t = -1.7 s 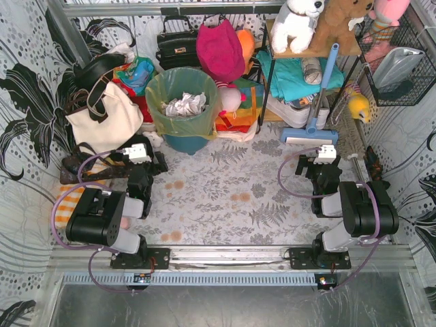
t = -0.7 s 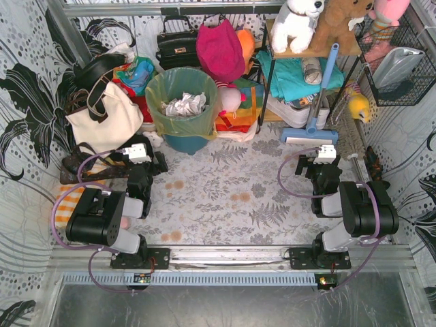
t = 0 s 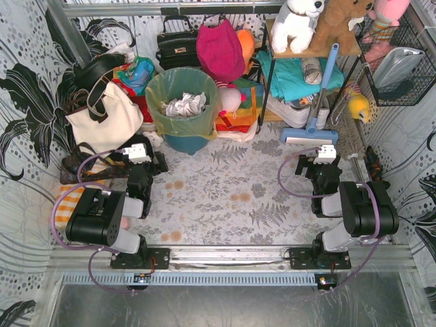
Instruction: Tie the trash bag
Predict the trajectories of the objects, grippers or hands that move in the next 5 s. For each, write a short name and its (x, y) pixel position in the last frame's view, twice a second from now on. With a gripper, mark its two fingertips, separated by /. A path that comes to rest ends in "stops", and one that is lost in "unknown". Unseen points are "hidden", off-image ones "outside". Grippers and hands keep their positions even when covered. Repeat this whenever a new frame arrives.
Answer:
teal trash bin: (183, 110) (183, 110) (183, 110) (183, 110) (183, 110) (183, 110) (183, 110) (183, 110) (183, 111) (186, 113) (197, 120)
yellow translucent trash bag: (183, 104) (183, 104) (183, 104) (183, 104) (183, 104) (183, 104) (183, 104) (183, 104) (183, 104) (186, 107) (197, 116)
robot's left gripper: (139, 155)/(161, 151) (142, 154)/(164, 153) (146, 154)/(169, 152) (126, 136)/(151, 127) (130, 123)/(156, 114) (132, 109)/(157, 99) (138, 103)/(153, 97) (139, 96)/(149, 92) (146, 97)/(147, 96) (148, 101)/(148, 101) (161, 112)/(161, 112)
robot's right gripper: (300, 157)/(323, 158) (299, 155)/(322, 154) (298, 151)/(321, 150) (299, 139)/(321, 143) (285, 132)/(303, 138) (238, 115)/(256, 118) (215, 104)/(227, 107) (211, 92)/(221, 96) (214, 98)/(215, 98) (218, 101)/(218, 101) (231, 113)/(232, 113)

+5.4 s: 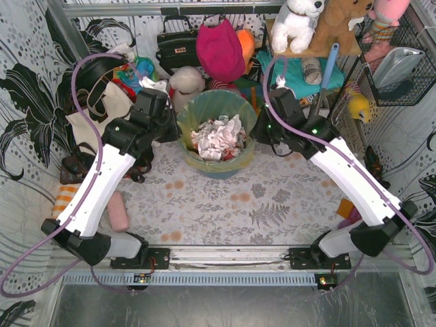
teal trash bin: (217, 134) (227, 155) (232, 170) (233, 181) (234, 182) (230, 176) (228, 173) stops
yellow translucent trash bag: (217, 131) (227, 155) (232, 170) (233, 180) (234, 178) (230, 172) (228, 168) stops
robot's left gripper: (180, 132)/(180, 132) (190, 161)/(190, 161) (191, 179)/(191, 179) (193, 184)/(193, 184) (195, 177)/(200, 177) (188, 171)/(200, 171) (165, 163)/(182, 160) (158, 182)/(172, 176) (178, 197)/(189, 190) (180, 194)/(192, 188) (181, 194)/(192, 188)
robot's right gripper: (252, 134)/(252, 134) (263, 160)/(264, 160) (270, 176)/(270, 177) (271, 184)/(273, 185) (270, 169)/(279, 170) (269, 156)/(270, 156) (268, 148)/(279, 150) (294, 164)/(306, 168) (270, 195)/(278, 199) (261, 192)/(267, 196) (258, 194)/(262, 196)

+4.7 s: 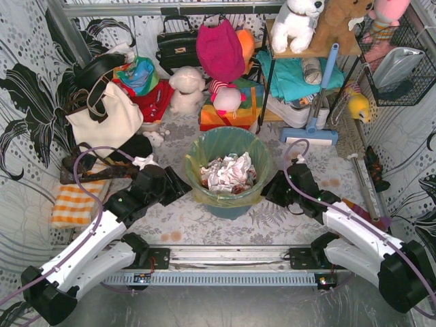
robot's left gripper: (181, 194)/(192, 188) (181, 194)/(192, 188) (182, 202)/(193, 196) (189, 196)/(200, 191) (196, 196)/(199, 194) (194, 197)/(194, 197) (184, 202)/(190, 198) (186, 196)/(196, 191) (190, 193)/(196, 190) (189, 197)/(194, 194) (189, 197)/(195, 194)
robot's right gripper: (259, 193)/(264, 196) (260, 195)/(260, 195) (268, 186)/(268, 186) (266, 177)/(266, 177) (266, 177)/(266, 177) (266, 176)/(266, 176) (264, 174)/(264, 174) (263, 173)/(263, 173) (263, 172)/(263, 172) (264, 173)/(264, 173) (264, 175)/(264, 175)

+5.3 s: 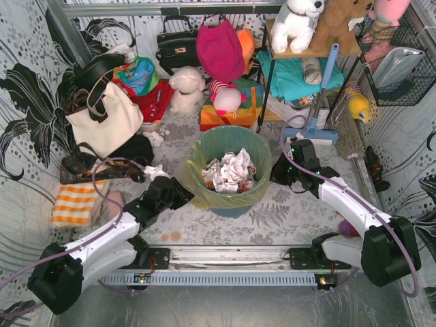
teal trash bin: (230, 172) (230, 172) (230, 172) (230, 172) (230, 174) (230, 178) (228, 179) (228, 180) (228, 180) (229, 182) (232, 187)
yellow translucent trash bag: (228, 168) (228, 169) (229, 171) (229, 169) (230, 169) (230, 171) (229, 172) (227, 172) (227, 174) (228, 177) (232, 182)
robot's left gripper: (191, 196)/(194, 194) (192, 192)/(192, 192) (189, 185)/(189, 185) (185, 176)/(185, 176) (179, 170)/(179, 170) (179, 171)/(179, 171) (177, 161)/(177, 161) (180, 153)/(180, 153) (181, 170)/(181, 170) (182, 176)/(182, 176) (192, 187)/(192, 187)
robot's right gripper: (264, 176)/(264, 176) (266, 176)/(266, 176) (268, 176)/(268, 176) (271, 161)/(271, 161) (278, 158)/(278, 158) (285, 167)/(285, 167) (284, 153)/(284, 153) (279, 143)/(279, 143) (276, 168)/(284, 175) (269, 179)/(269, 179) (272, 177)/(272, 177)

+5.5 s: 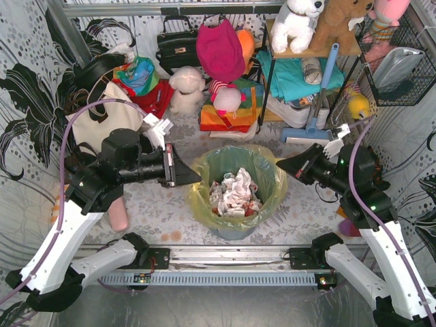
teal trash bin: (235, 193) (234, 193) (234, 193) (234, 193) (234, 194) (235, 195) (235, 196) (235, 196) (234, 197) (229, 198) (228, 199)
yellow translucent trash bag: (236, 187) (232, 187) (231, 189) (232, 190) (233, 191) (234, 191) (233, 191) (236, 189) (235, 190) (228, 192) (226, 193)
robot's left gripper: (201, 179)/(201, 179) (200, 152)/(200, 152) (201, 168)/(201, 168) (201, 184)/(201, 184) (206, 189)/(206, 189) (209, 182)/(209, 182) (212, 172)/(212, 172) (229, 146)/(229, 146) (231, 143)/(231, 143) (222, 149)/(222, 149) (221, 151)/(221, 151)
robot's right gripper: (277, 162)/(277, 162) (279, 146)/(279, 146) (283, 170)/(288, 174) (273, 187)/(274, 188) (281, 186)/(281, 186) (283, 170)/(286, 172) (276, 175)/(284, 180) (278, 174)/(287, 180) (269, 187)/(274, 191) (266, 190)/(269, 194) (265, 196)/(265, 196)

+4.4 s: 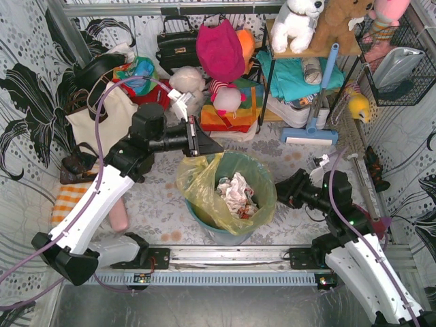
yellow translucent trash bag: (228, 192) (226, 193) (228, 193) (231, 191) (229, 189) (223, 184) (222, 181) (221, 178) (221, 173) (221, 174) (222, 180)
robot's left gripper: (223, 148)/(223, 148) (221, 150)/(221, 150) (221, 152)/(221, 152) (221, 154)/(221, 154) (219, 148)/(219, 148) (208, 128)/(208, 128) (211, 118)/(211, 118) (173, 132)/(173, 132) (173, 107)/(176, 116) (170, 118)/(176, 134) (184, 134)/(192, 145)
robot's right gripper: (266, 189)/(269, 193) (265, 195)/(265, 196) (270, 195)/(270, 195) (278, 176)/(278, 176) (265, 141)/(265, 141) (231, 116)/(231, 116) (243, 98)/(243, 98) (262, 104)/(262, 104) (263, 102)/(263, 99) (263, 113)/(265, 108) (253, 136)/(258, 127)

